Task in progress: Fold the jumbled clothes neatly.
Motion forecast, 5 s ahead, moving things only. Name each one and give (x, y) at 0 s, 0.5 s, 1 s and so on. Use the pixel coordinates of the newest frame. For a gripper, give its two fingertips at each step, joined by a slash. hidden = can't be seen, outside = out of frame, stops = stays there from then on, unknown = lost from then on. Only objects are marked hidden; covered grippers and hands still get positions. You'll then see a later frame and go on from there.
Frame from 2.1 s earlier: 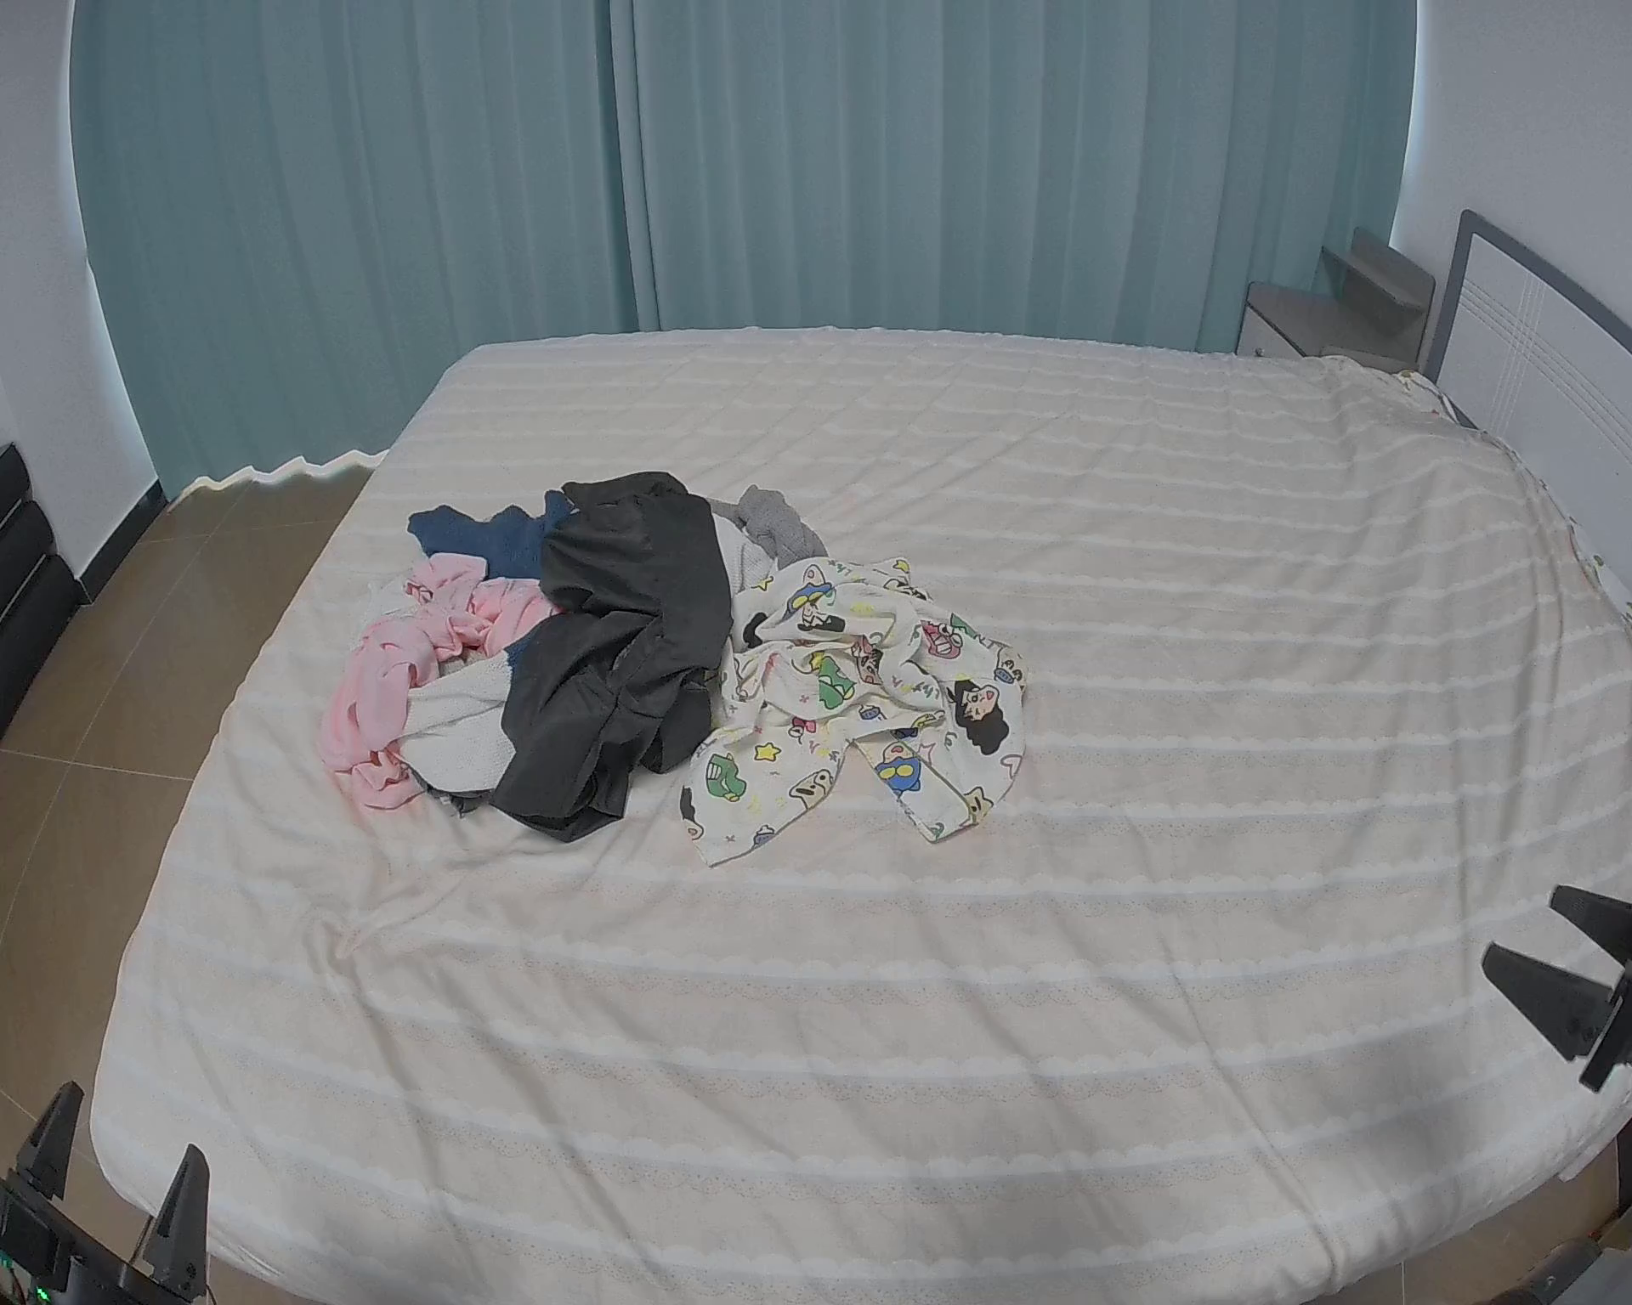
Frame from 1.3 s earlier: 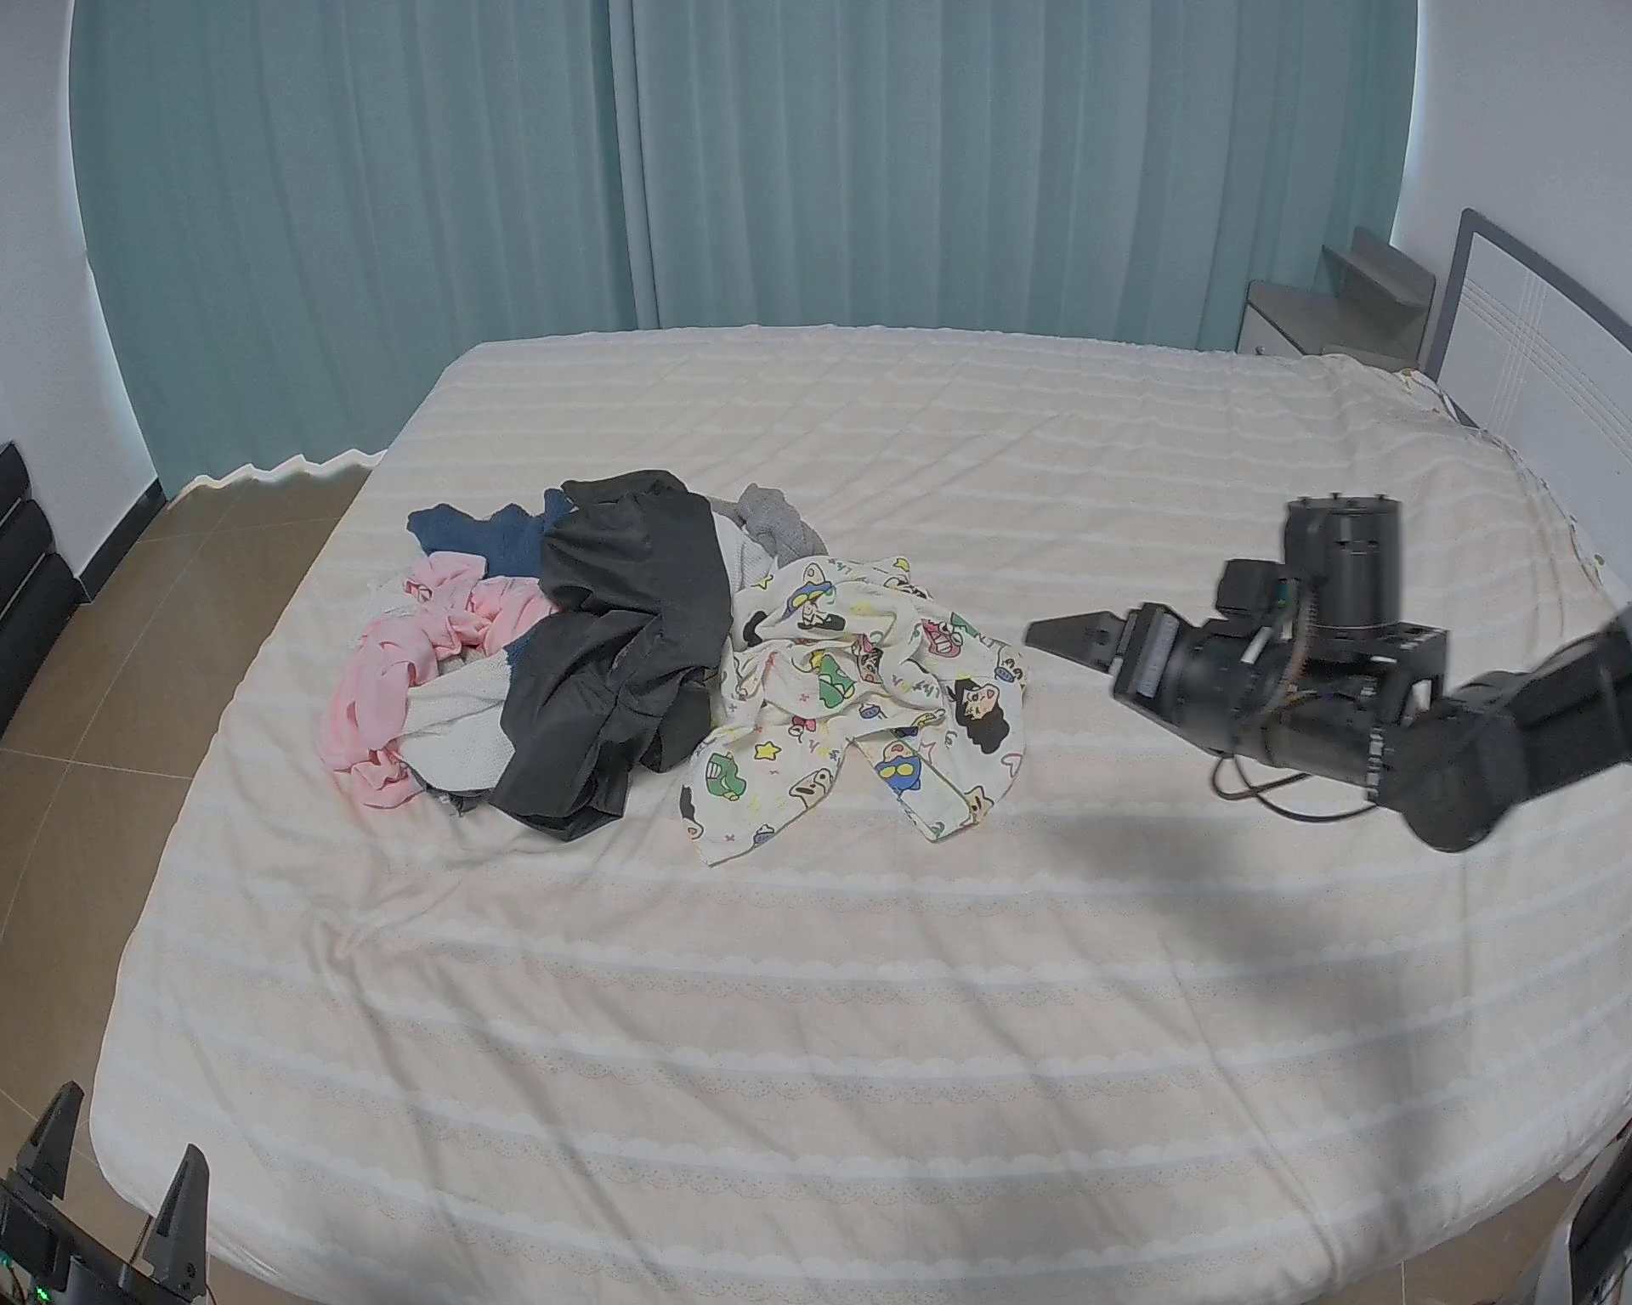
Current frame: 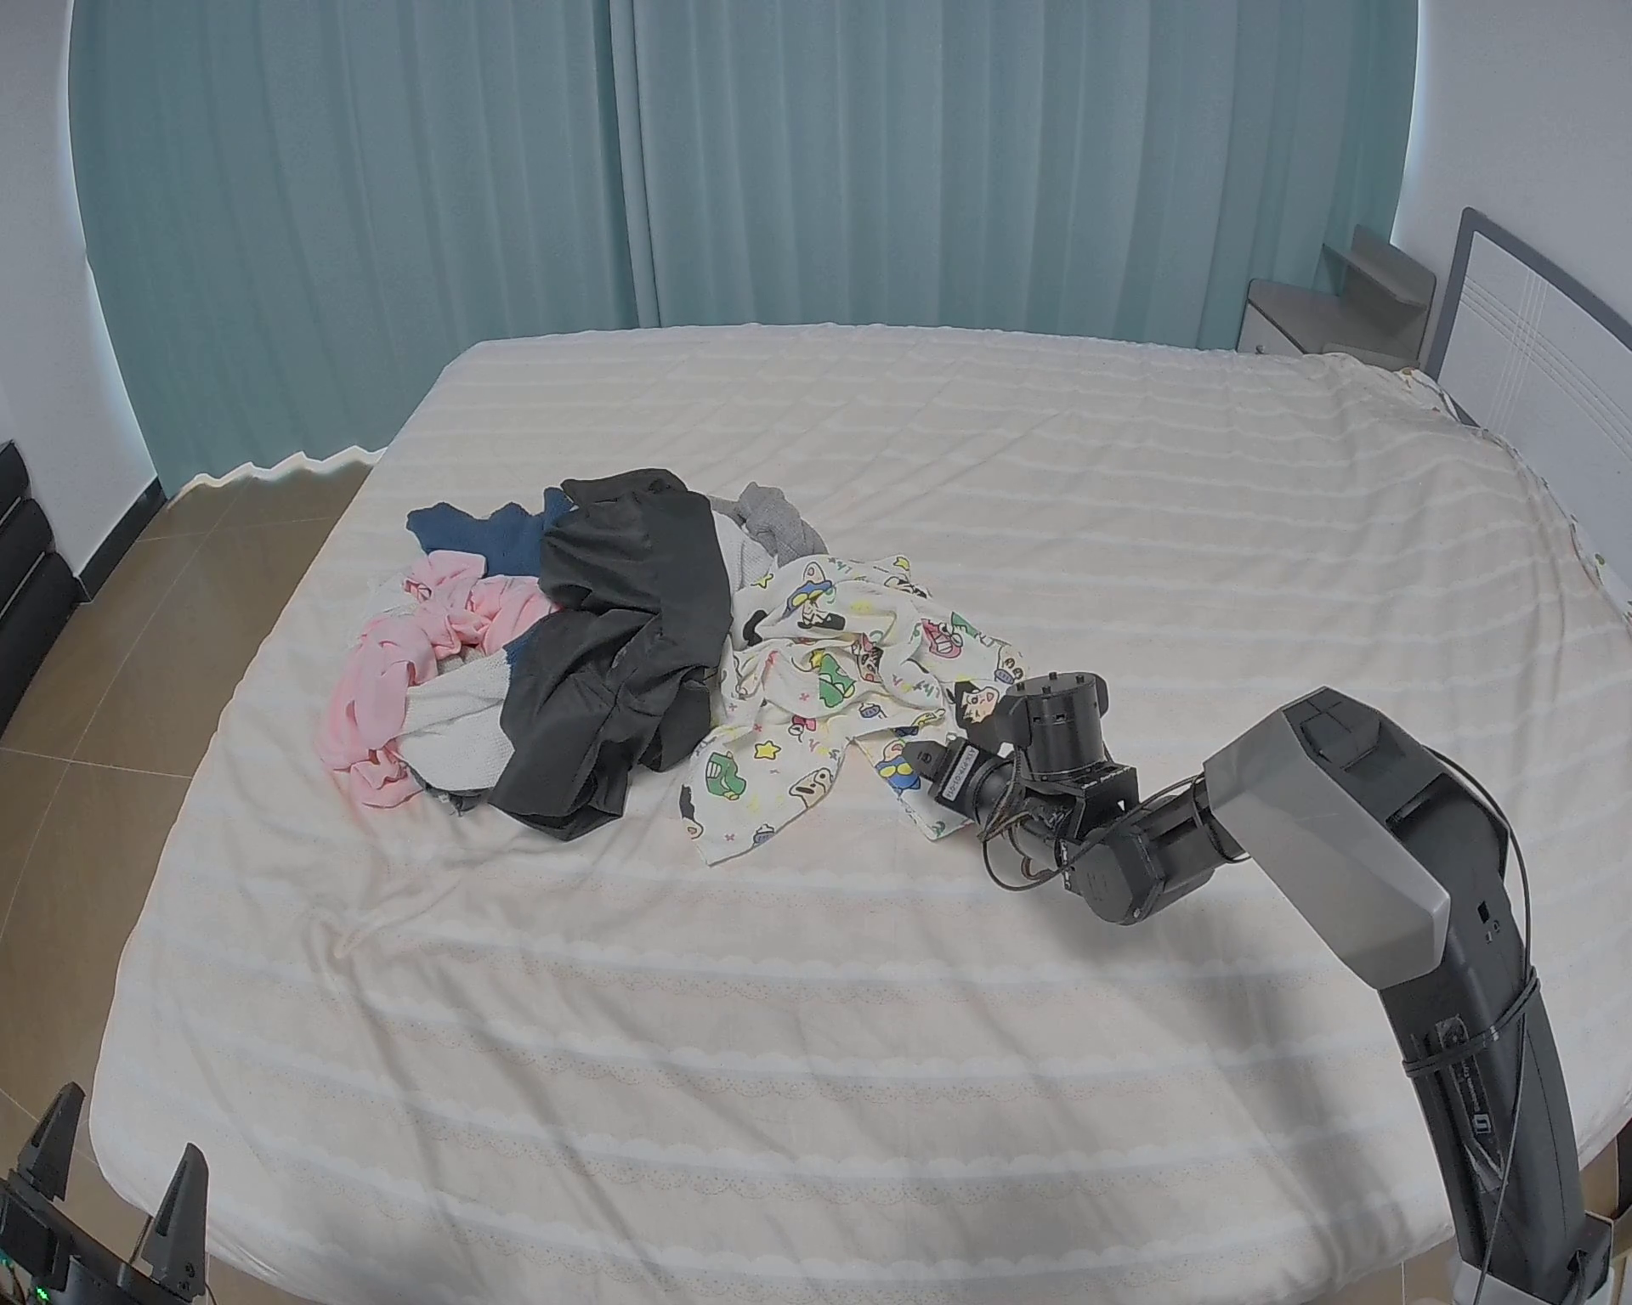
white cartoon-print pajama shirt: (849, 693) (849, 693) (850, 696) (852, 698) (890, 762) (910, 821) (915, 846) stops
right gripper: (903, 749)/(923, 775) (890, 772)/(908, 788) (915, 804)/(928, 817) (941, 836)/(949, 846) (1023, 984)/(1028, 994) (1102, 1073)/(1122, 1065) (1065, 1138)/(1119, 1113) (1036, 1153)/(1101, 1124) (1017, 1090)/(1061, 1080) (983, 1052)/(1016, 1050) (938, 1030)/(966, 1027)

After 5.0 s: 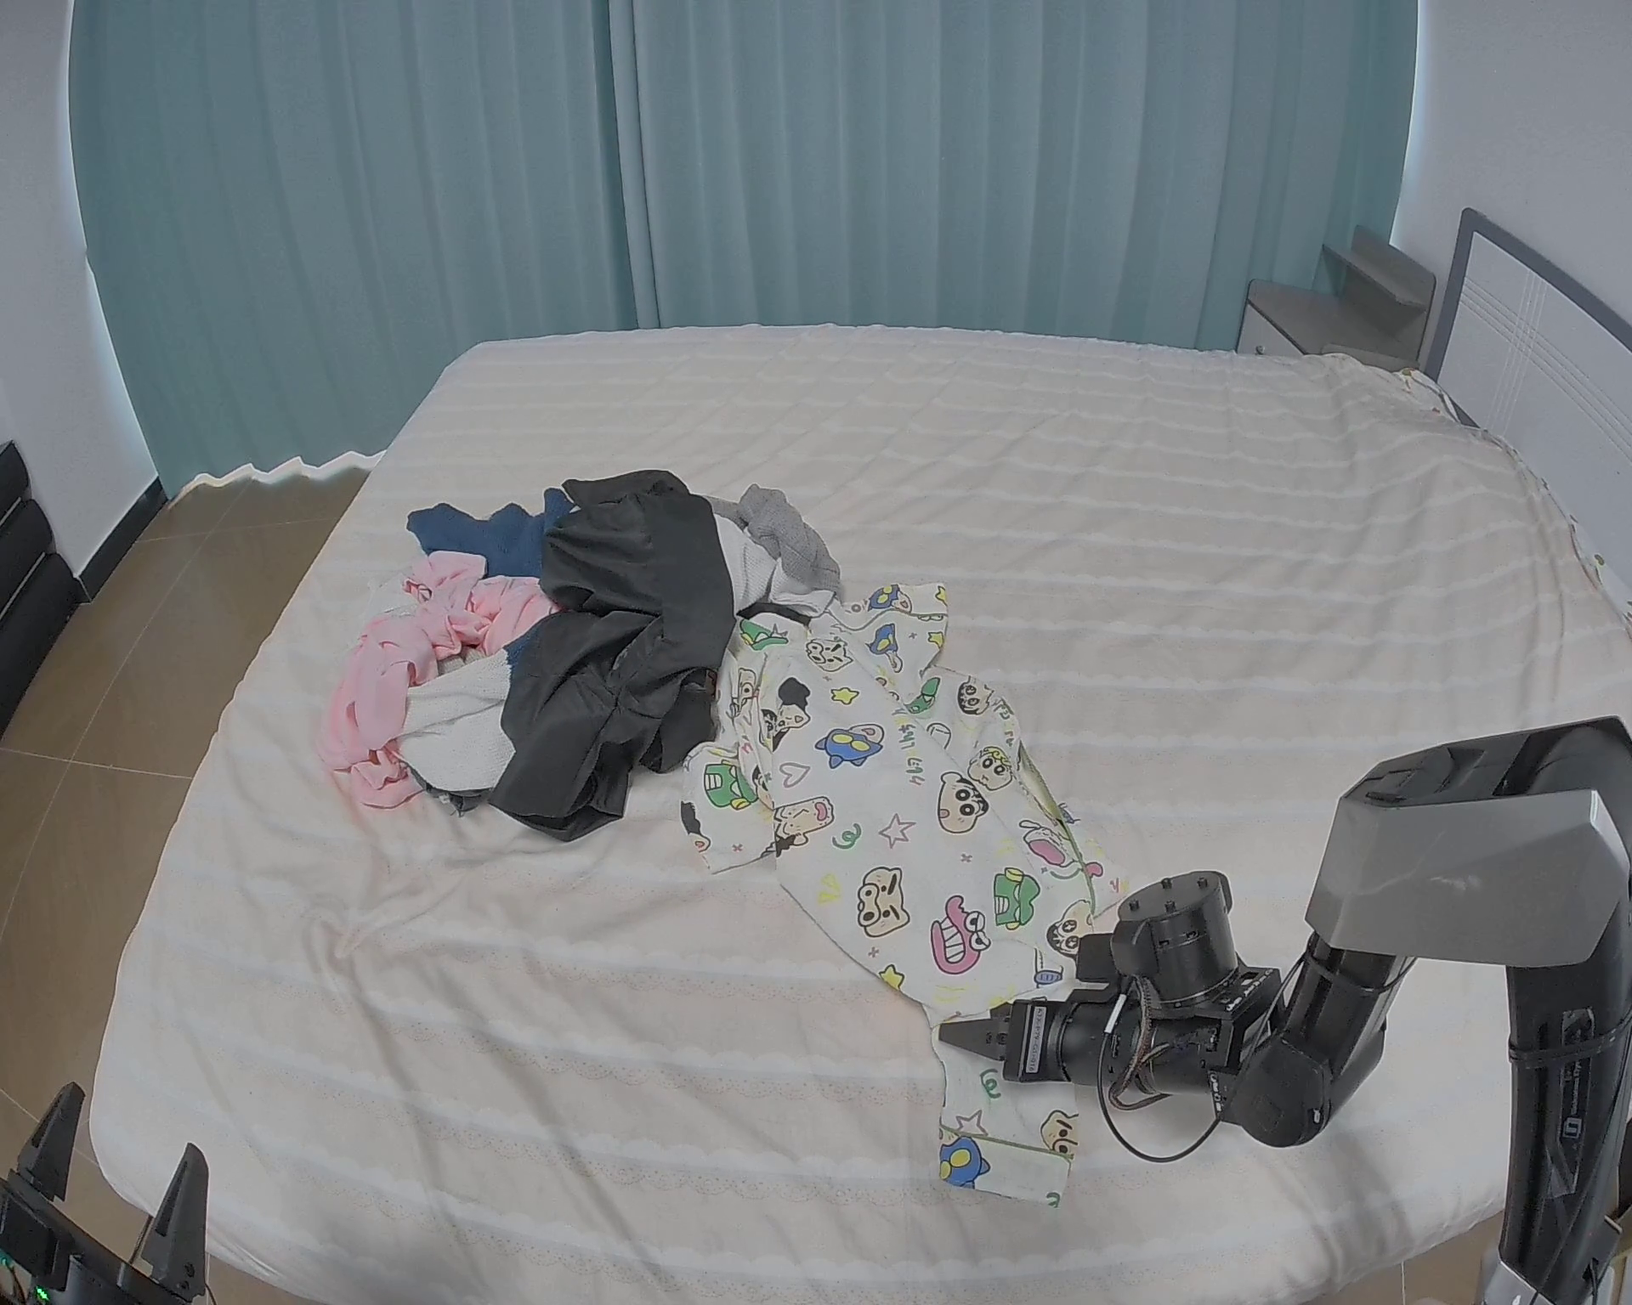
white cartoon-print pajama shirt: (915, 856) (918, 846) (913, 818) (917, 822) (862, 844) (725, 904) (653, 898) (581, 893) (613, 896) (673, 900) (732, 905)
left gripper: (71, 1086)/(194, 1147) (71, 1086)/(194, 1147) (77, 1081)/(201, 1155) (57, 1132)/(150, 1129) (320, 1054)/(405, 1238) (472, 1186)/(456, 1303) (487, 1214)/(467, 1303) (502, 1243)/(477, 1303) (525, 1210)/(503, 1289) (549, 1162)/(532, 1269) (574, 1114)/(561, 1249)
right gripper: (938, 1030)/(966, 1027) (997, 989)/(1002, 984) (1015, 907)/(1023, 900) (974, 746)/(985, 738) (807, 547)/(820, 536) (570, 492)/(584, 476) (477, 478)/(496, 461) (383, 464)/(408, 446) (424, 467)/(451, 449) (497, 474)/(526, 455) (571, 482)/(602, 461)

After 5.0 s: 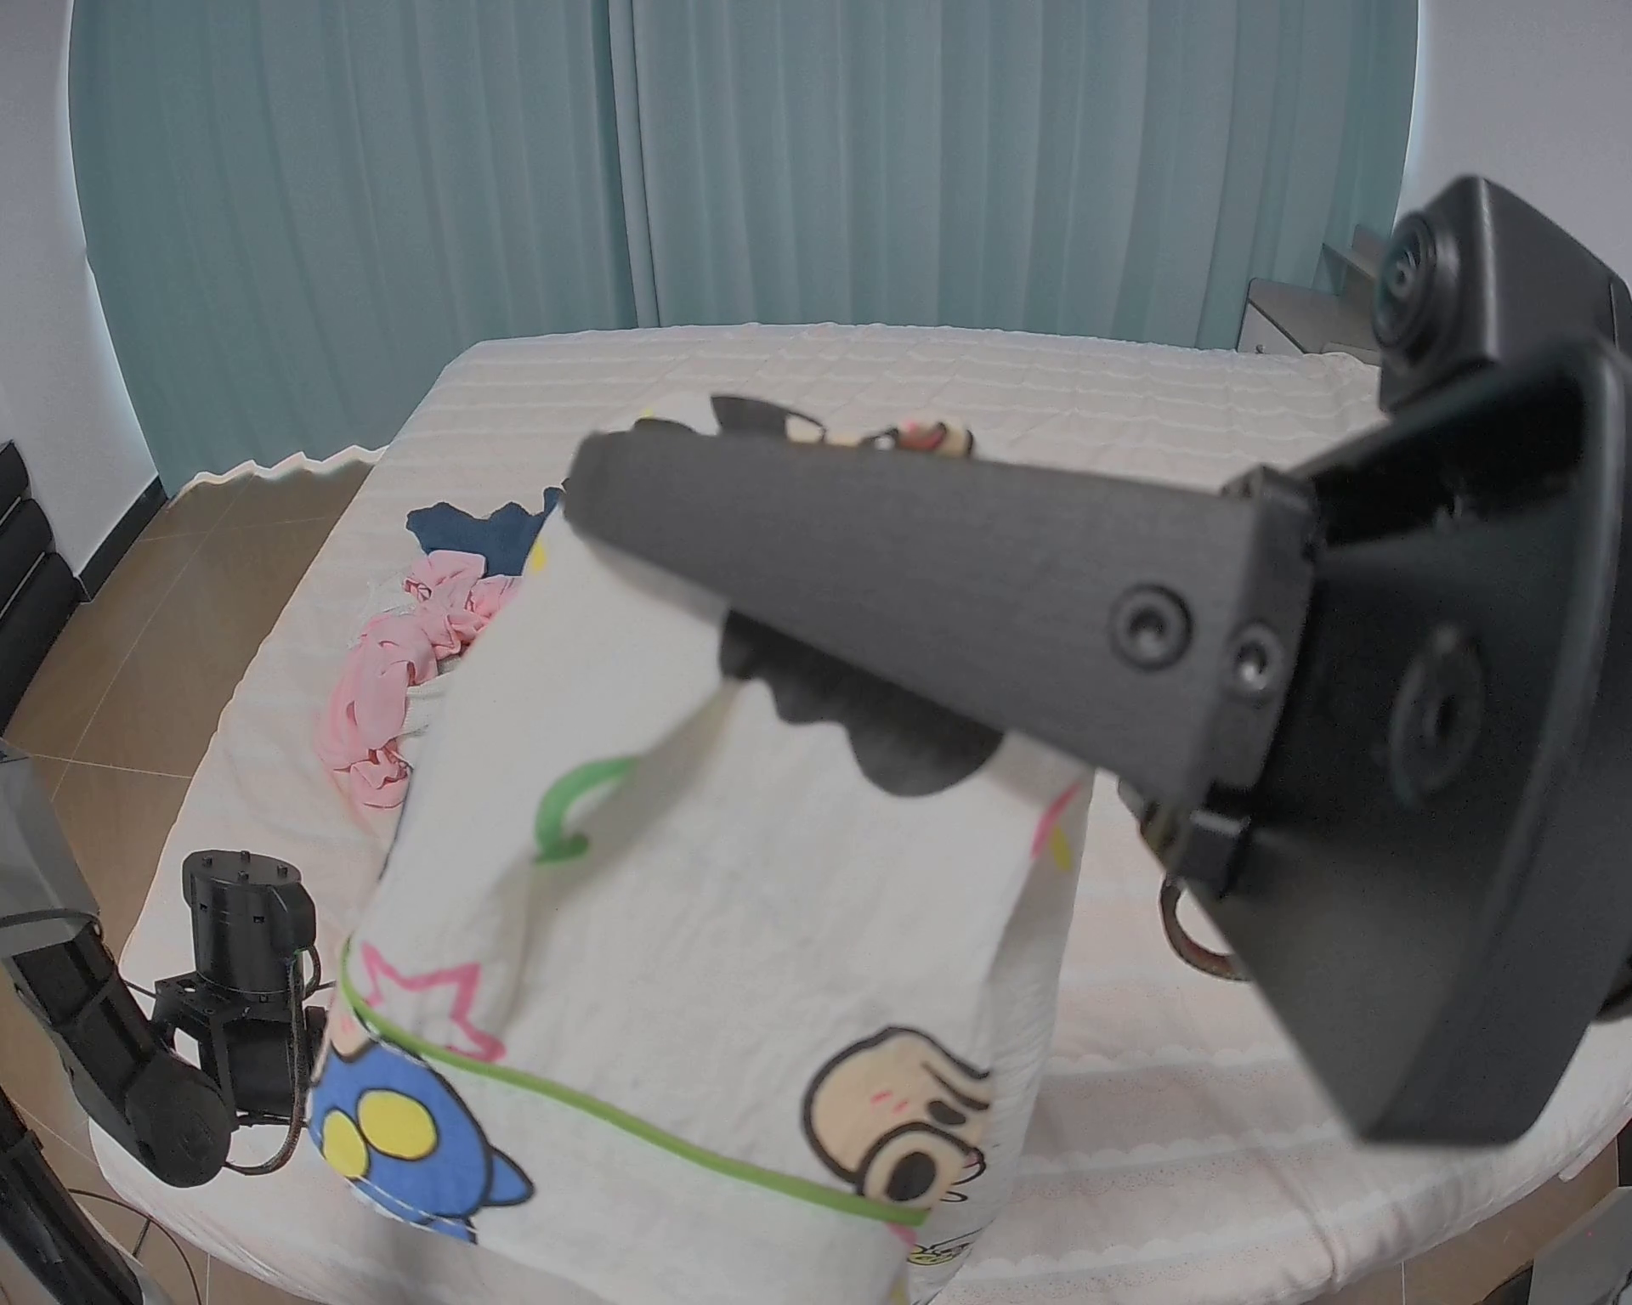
white cartoon-print pajama shirt: (732, 905) (727, 897) (733, 897) (765, 887) (893, 880) (897, 845) (861, 738) (841, 711) (824, 707) (831, 721) (844, 740)
left gripper: (574, 1114)/(561, 1249) (612, 1096)/(599, 1218) (629, 1155)/(625, 1193) (655, 1175)/(654, 1188) (650, 1135)/(650, 1145) (468, 900)/(474, 910) (242, 617)/(251, 628) (154, 527)/(165, 537) (100, 485)/(112, 495) (102, 495)/(114, 505) (117, 518)/(130, 528)
right gripper: (571, 482)/(602, 461) (574, 454)/(604, 436) (580, 450)/(611, 432) (641, 422)/(673, 404) (906, 422)/(931, 408) (1091, 372)/(1112, 361) (1204, 300)/(1220, 290) (1239, 307)/(1255, 297) (1258, 334)/(1274, 323) (1271, 346)/(1286, 335) (1282, 354)/(1297, 344)

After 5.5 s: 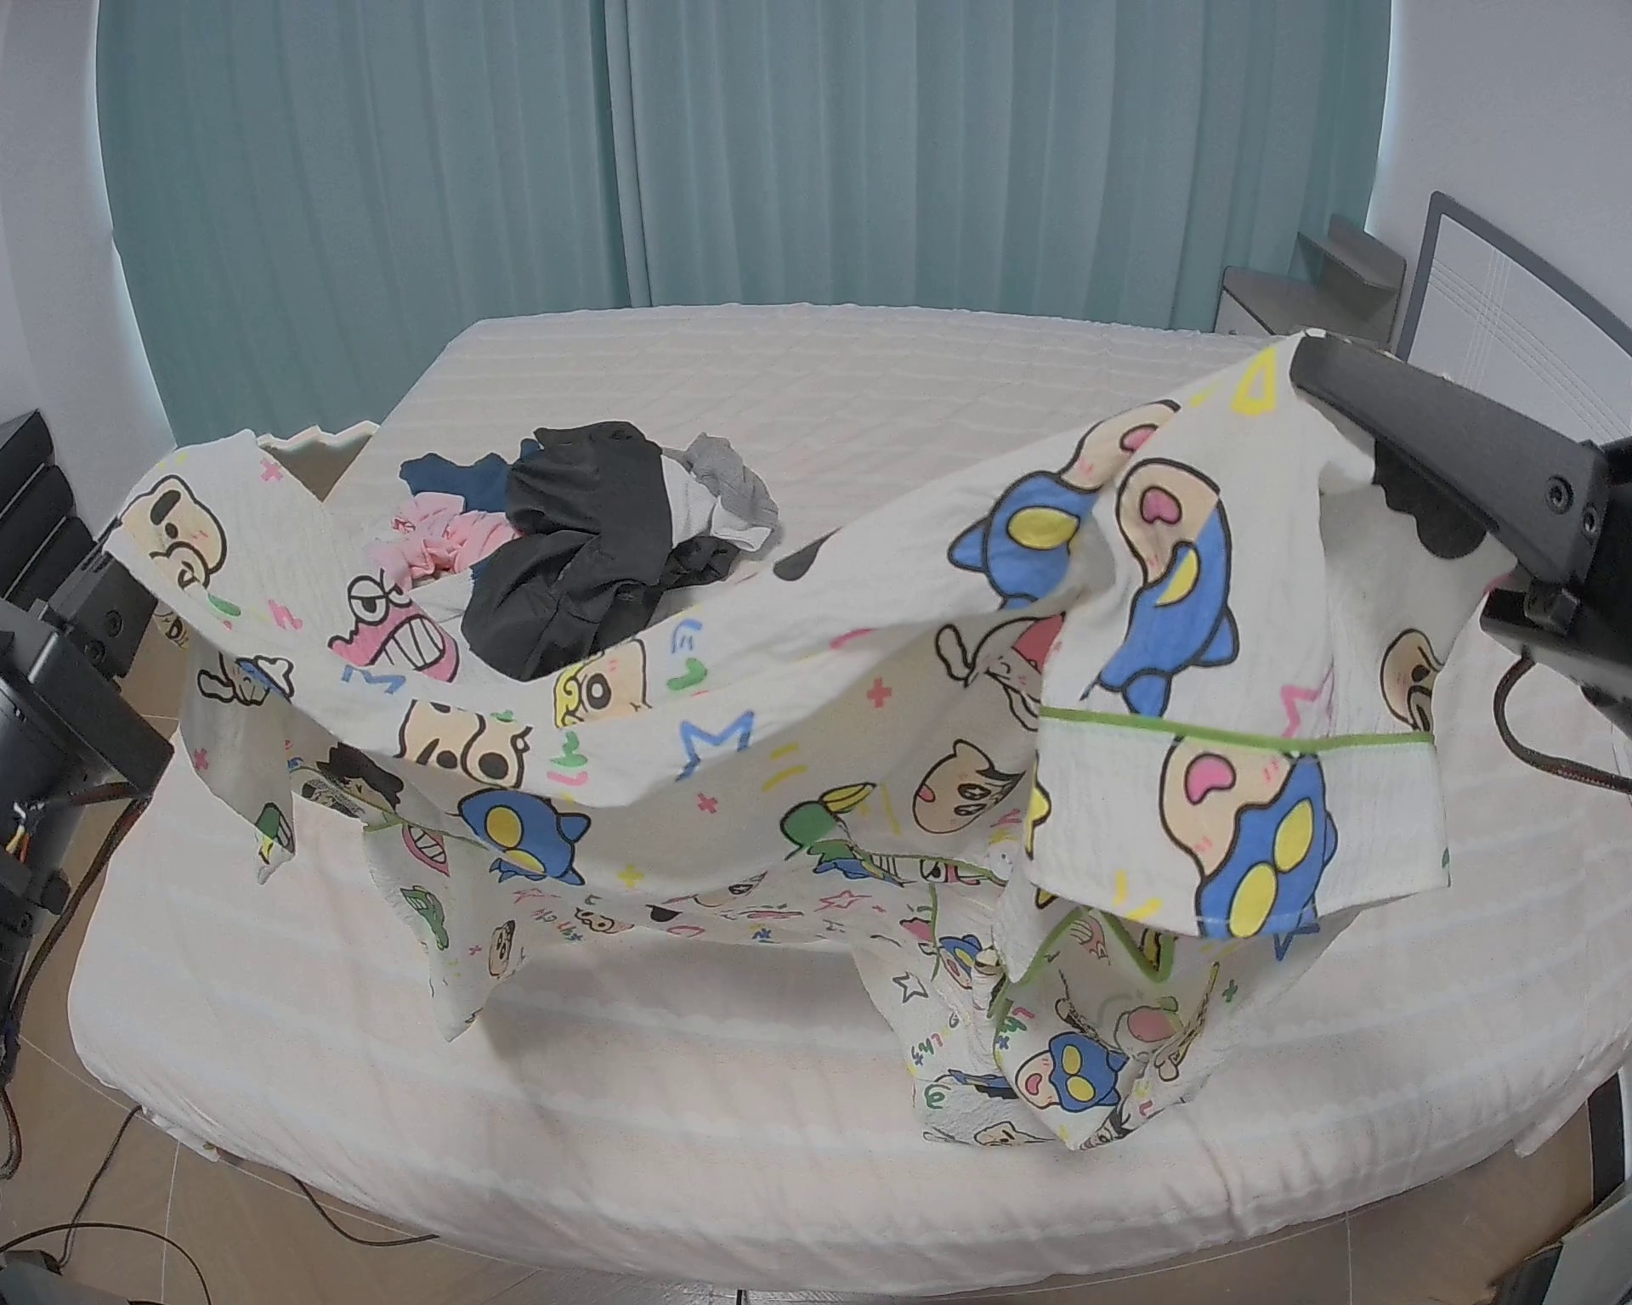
white cartoon-print pajama shirt: (857, 760) (895, 770) (913, 765) (920, 767) (927, 773) (934, 790) (930, 822) (909, 878) (887, 933) (894, 956) (899, 978)
left gripper: (133, 540)/(145, 551) (173, 558)/(186, 568) (186, 566)/(199, 576) (190, 574)/(203, 585) (194, 584)/(207, 594) (197, 600)/(210, 610) (225, 628)/(238, 638) (290, 675)/(302, 685) (354, 721)/(367, 731) (442, 692)/(454, 702) (525, 676)/(535, 686)
right gripper: (1293, 362)/(1308, 352) (1321, 367)/(1336, 357) (1351, 349)/(1367, 339) (1366, 359)/(1381, 349) (1384, 368)/(1399, 358) (1420, 372)/(1435, 362) (1411, 424)/(1426, 413) (1338, 546)/(1352, 535) (1265, 668)/(1278, 658) (1231, 638)/(1242, 629) (1198, 623)/(1208, 616)

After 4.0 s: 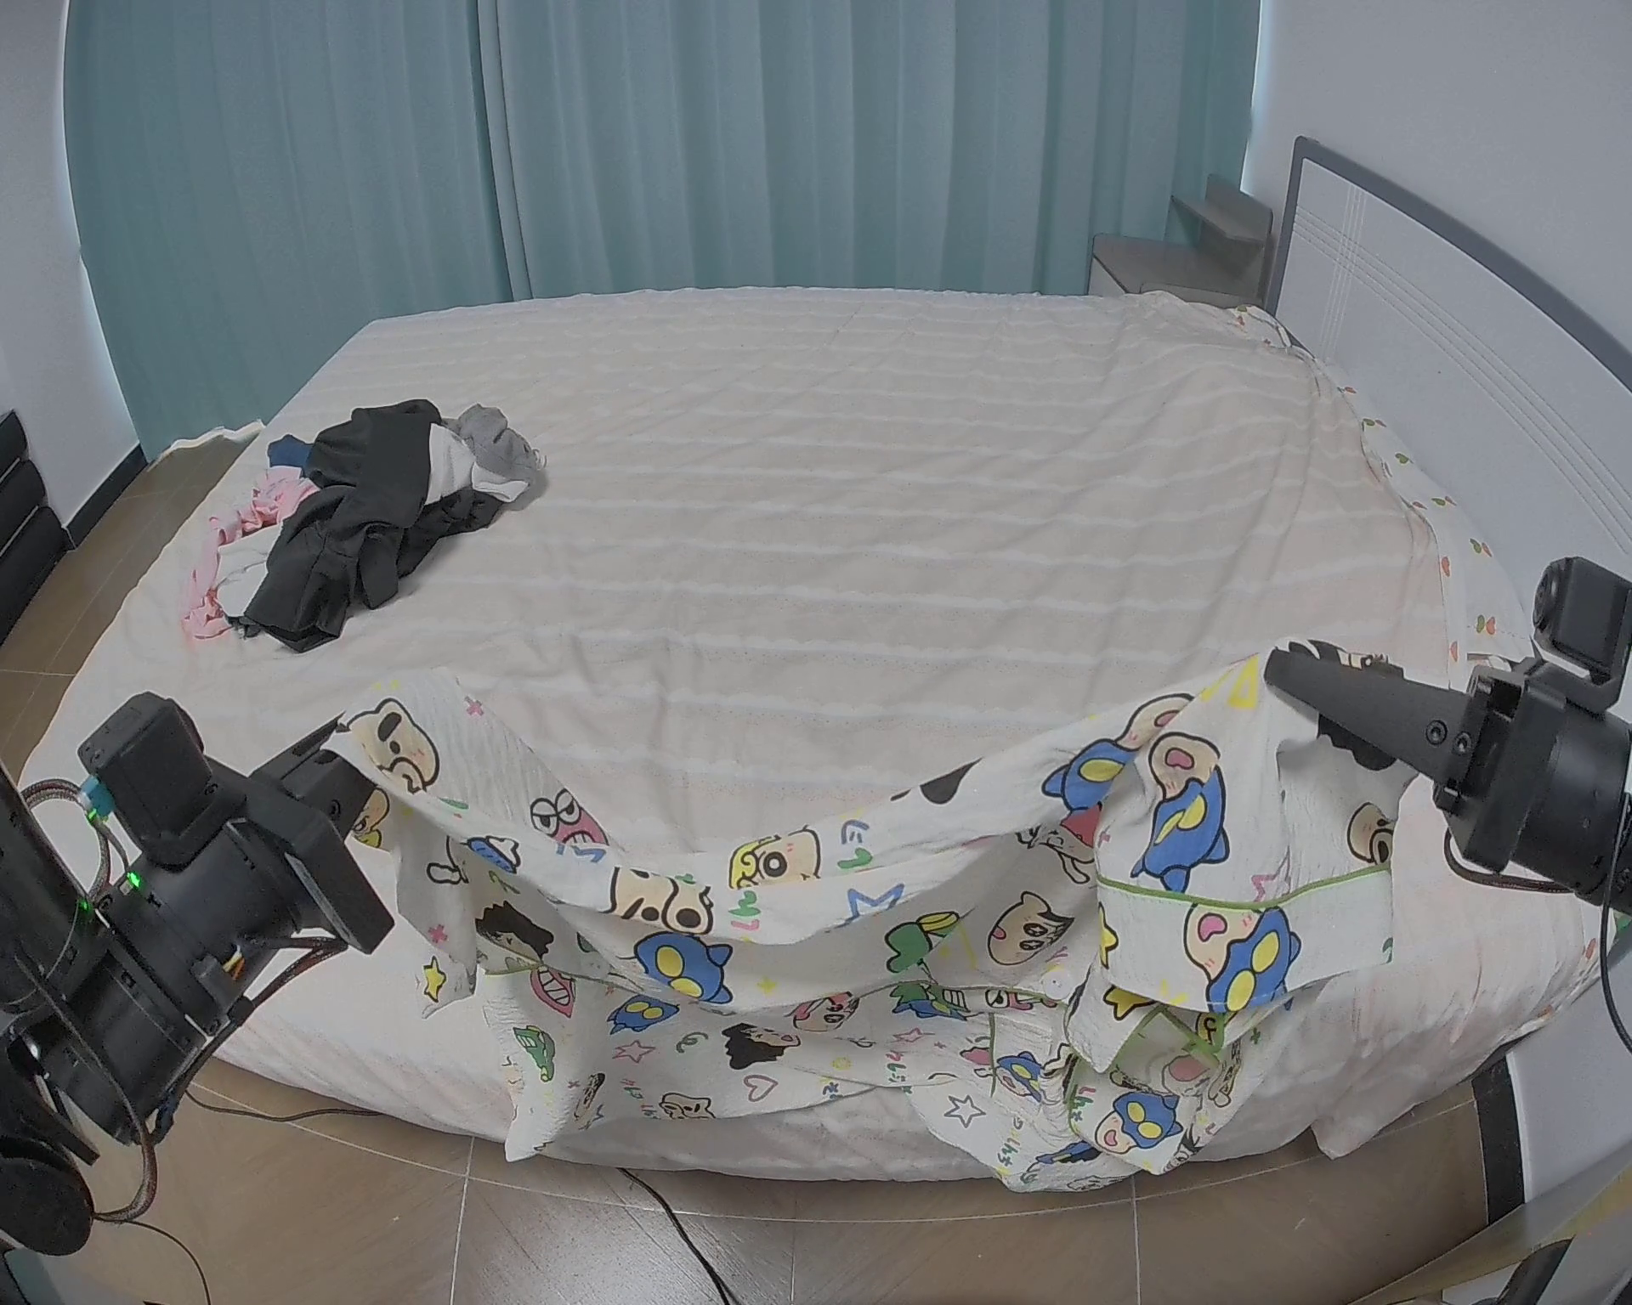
white cartoon-print pajama shirt: (887, 933) (894, 956) (899, 978) (894, 1000) (886, 1016) (879, 1019) (881, 1009) (887, 997) (891, 992) (907, 986) (937, 969)
left gripper: (354, 721)/(367, 731) (442, 692)/(454, 702) (525, 676)/(535, 686) (585, 718)/(595, 728) (613, 739)/(623, 749) (627, 750)/(635, 760) (638, 732)/(635, 771) (649, 706)/(632, 783) (635, 688)/(611, 790) (589, 673)/(556, 783) (551, 654)/(508, 771)
right gripper: (1265, 668)/(1278, 658) (1231, 638)/(1242, 629) (1198, 623)/(1208, 616) (1171, 667)/(1181, 661) (1159, 692)/(1169, 687) (1139, 698)/(1150, 695) (1127, 679)/(1142, 702) (1118, 654)/(1137, 709) (1140, 641)/(1153, 718) (1217, 597)/(1229, 693) (1275, 577)/(1304, 681)

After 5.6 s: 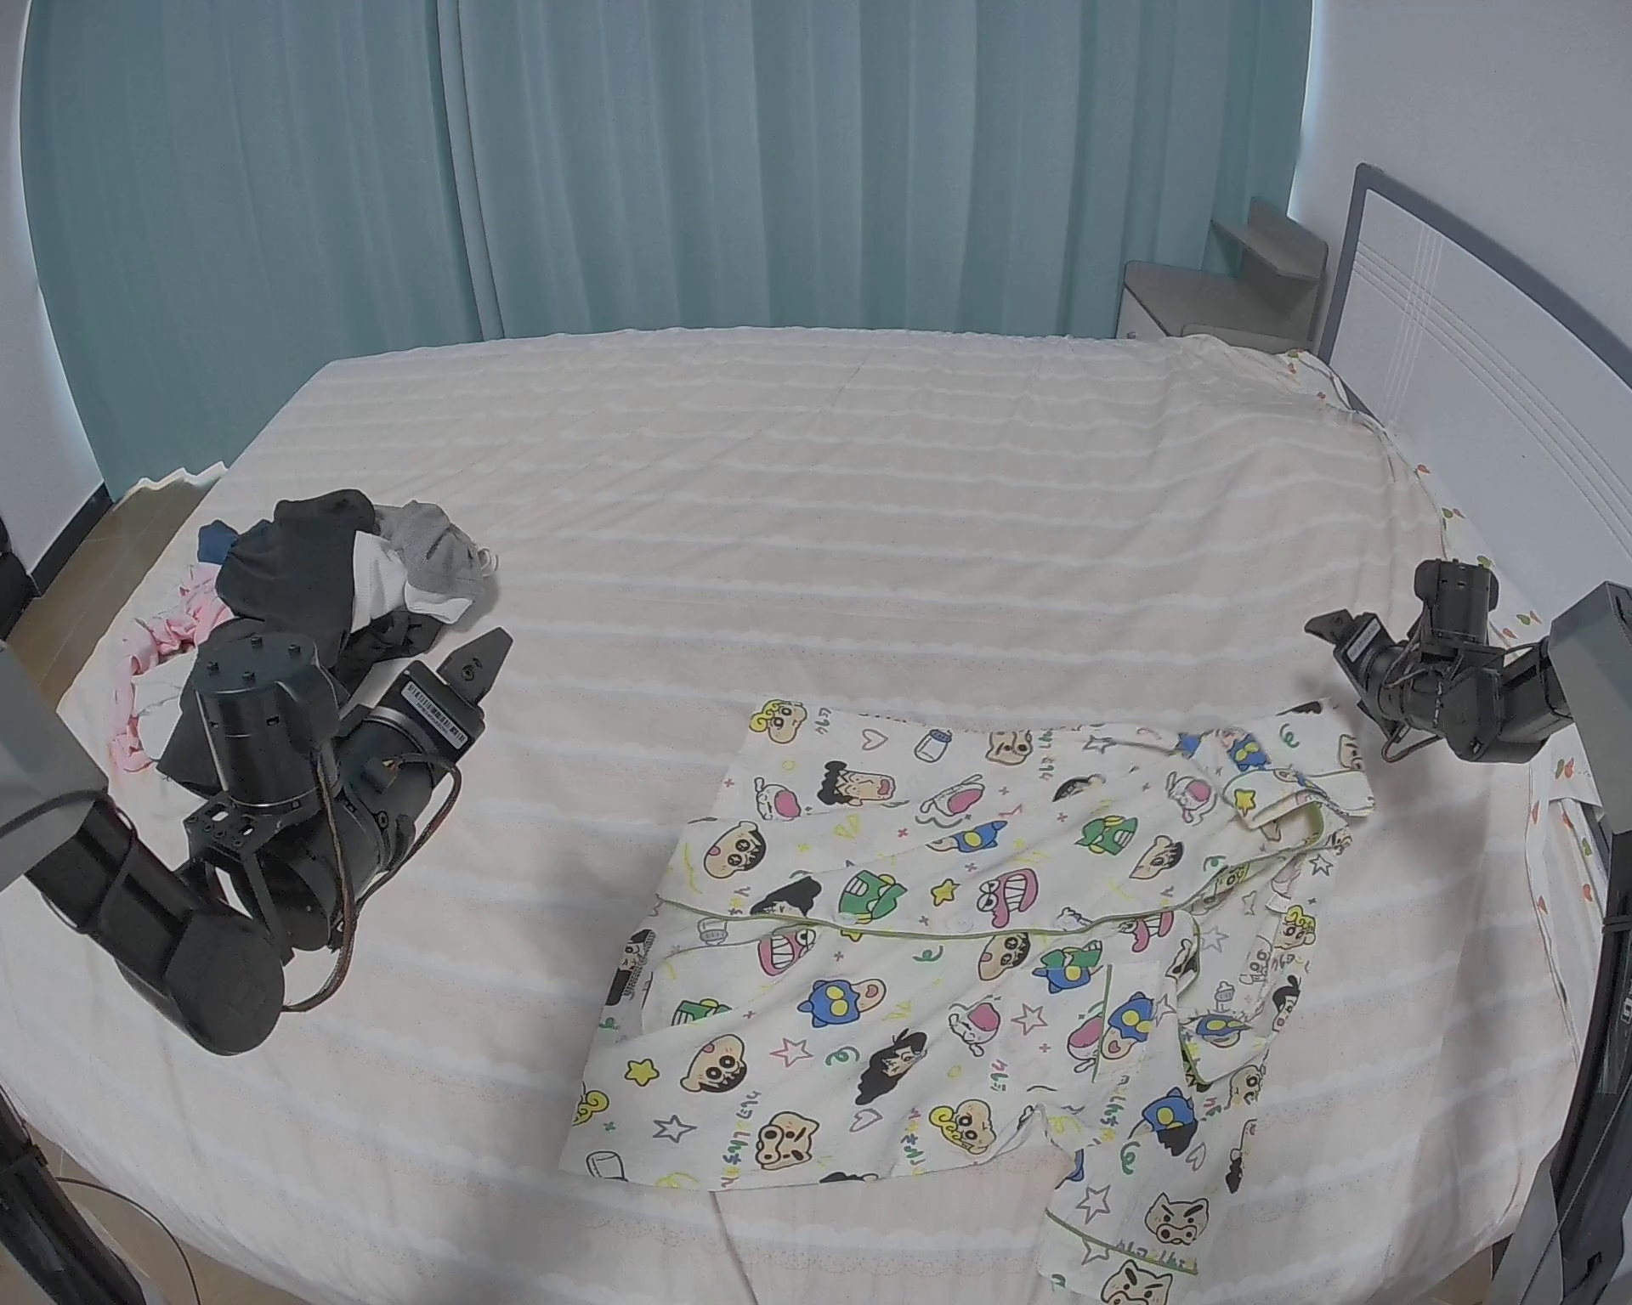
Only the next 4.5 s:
left gripper: (505, 630)/(456, 752) (492, 619)/(435, 743) (475, 605)/(412, 732) (461, 591)/(398, 719) (459, 589)/(395, 716) (459, 589)/(395, 716) (459, 589)/(395, 716) (459, 589)/(395, 716) (461, 593)/(397, 720) (466, 604)/(404, 729)
right gripper: (1306, 624)/(1336, 711) (1321, 631)/(1367, 713) (1242, 657)/(1293, 762) (1217, 700)/(1277, 799) (1220, 710)/(1279, 805) (1224, 711)/(1280, 805) (1244, 748)/(1266, 782) (1249, 704)/(1258, 716) (1223, 617)/(1231, 628) (1176, 579)/(1206, 650)

